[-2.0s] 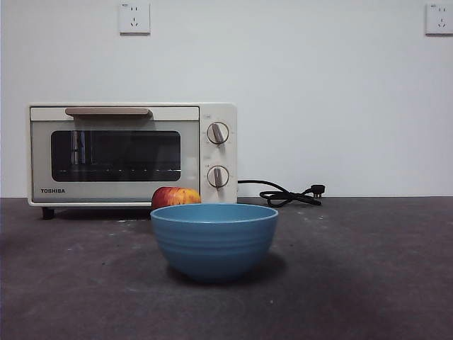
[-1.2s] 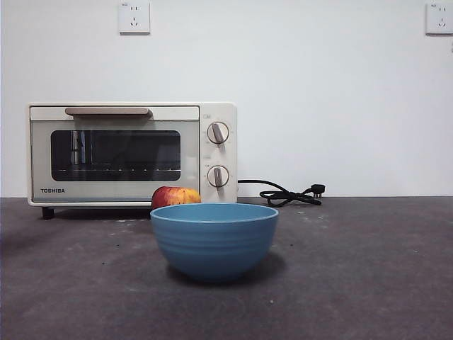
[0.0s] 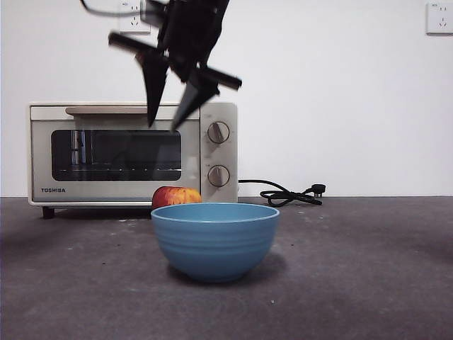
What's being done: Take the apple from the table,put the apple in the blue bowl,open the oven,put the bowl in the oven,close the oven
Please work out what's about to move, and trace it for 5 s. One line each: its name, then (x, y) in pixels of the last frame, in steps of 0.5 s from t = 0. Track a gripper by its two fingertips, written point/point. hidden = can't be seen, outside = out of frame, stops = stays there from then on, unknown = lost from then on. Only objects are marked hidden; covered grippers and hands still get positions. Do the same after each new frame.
red-yellow apple: (176, 209) (176, 209) (176, 209) (180, 208) (190, 144) (223, 97) (228, 166) (216, 208) (213, 223) (209, 230) (208, 231)
left gripper: outside outside outside outside outside outside outside outside outside (22, 97)/(26, 93) (66, 79)/(70, 76)
right gripper: (150, 127)/(172, 131) (134, 168)/(199, 176) (151, 197)/(212, 204) (156, 211)/(205, 210) (166, 152)/(214, 147) (195, 101)/(252, 101) (192, 167)/(263, 169) (179, 215)/(253, 214) (191, 196)/(257, 198) (226, 120)/(272, 129) (336, 51)/(349, 56)

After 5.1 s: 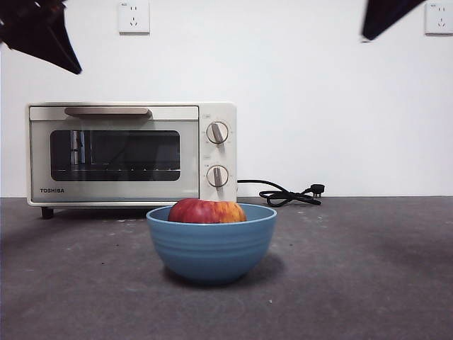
oven door with glass window: (115, 154) (115, 154) (114, 154) (109, 158) (102, 170) (97, 184) (96, 200) (96, 208) stops
left gripper: (77, 74)/(81, 71) (96, 86)/(100, 84) (101, 110)/(105, 108) (91, 122)/(95, 120) (73, 157)/(78, 154) (63, 186)/(68, 183) (54, 203)/(61, 200) (28, 156)/(36, 152) outside outside outside
right gripper: (362, 37)/(369, 40) (438, 69)/(446, 74) (430, 64)/(438, 70) (415, 55)/(422, 61) (405, 49)/(413, 55) (402, 47)/(410, 53) (401, 49)/(408, 55) (346, 100)/(354, 106) (271, 159)/(299, 170) (249, 195)/(281, 204) (257, 218)/(275, 222)

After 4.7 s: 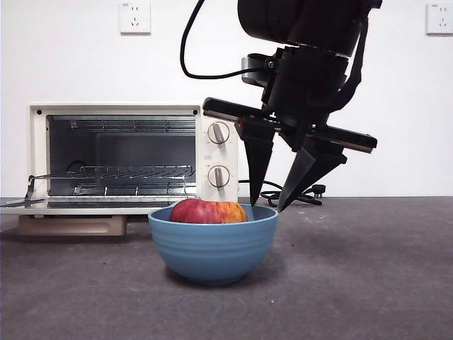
red-yellow apple: (208, 231) (207, 229) (165, 145) (125, 106) (108, 127) (140, 136) (152, 140) (153, 145) (149, 149) stops
blue bowl: (212, 242) (212, 241) (170, 156) (130, 117) (110, 135) (140, 143) (150, 146) (150, 151) (147, 155) stops
right gripper: (253, 207)/(279, 212) (259, 223)/(272, 226) (218, 152)/(225, 156) (175, 117)/(179, 122) (151, 132)/(153, 136) (173, 141)/(177, 144) (180, 145)/(185, 148) (181, 149)/(186, 153) (175, 149)/(185, 155) (170, 147)/(186, 154) (174, 148)/(191, 154)

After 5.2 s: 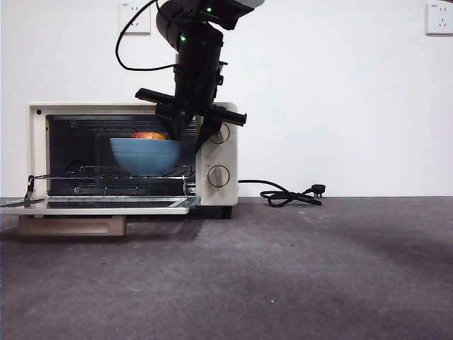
red-yellow apple: (149, 150) (147, 150) (147, 150) (147, 150) (147, 150) (147, 150) (147, 150) (147, 150) (147, 150) (148, 149) (152, 141)
oven door with glass window: (96, 208) (96, 208) (96, 208) (96, 208) (96, 208) (96, 208) (96, 208) (96, 208) (96, 207) (96, 205) (102, 173)
right gripper: (177, 148)/(194, 154) (172, 140)/(190, 144) (171, 115)/(190, 119) (158, 55)/(178, 56) (162, 2)/(183, 4) outside outside outside outside outside outside

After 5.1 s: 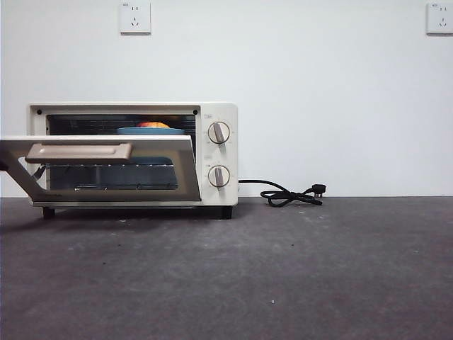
oven door with glass window: (103, 169) (107, 159) (114, 155) stops
left gripper: (7, 169)/(8, 166) (18, 143)/(19, 140) (40, 106)/(42, 105) (9, 16)/(11, 13) outside outside outside outside outside outside outside

